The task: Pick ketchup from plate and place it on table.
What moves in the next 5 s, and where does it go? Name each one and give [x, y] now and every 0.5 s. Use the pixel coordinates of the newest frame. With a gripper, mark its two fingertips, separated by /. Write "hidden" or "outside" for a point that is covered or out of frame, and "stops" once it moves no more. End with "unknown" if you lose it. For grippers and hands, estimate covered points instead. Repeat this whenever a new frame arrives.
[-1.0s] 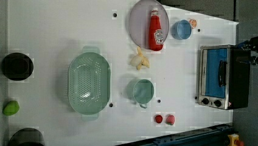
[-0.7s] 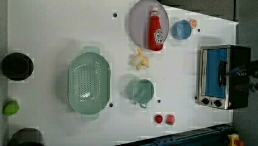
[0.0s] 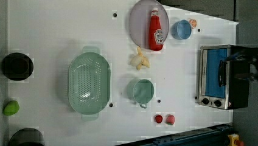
red ketchup bottle: [156, 32] [156, 32] [156, 32] [156, 32] [156, 30] [155, 29] [155, 28] [163, 29] [187, 36] [212, 42] [226, 50]
black robot gripper: [225, 60]/[235, 77] [189, 59]/[202, 69] [175, 47]/[189, 54] [168, 34]/[182, 38] [152, 34]/[164, 36] [145, 34]/[158, 36] [147, 30]/[159, 32] [154, 31]/[166, 32] [177, 37]/[189, 39] [201, 43]/[212, 45] [214, 50]/[226, 52]

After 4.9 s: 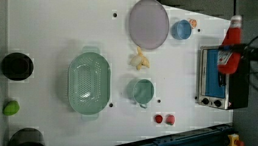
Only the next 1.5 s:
red ketchup bottle: [231, 48] [210, 58] [189, 69] [168, 80]
black robot gripper: [218, 48]/[230, 50] [202, 56]/[214, 59] [187, 65]/[198, 69] [171, 73]/[182, 78]

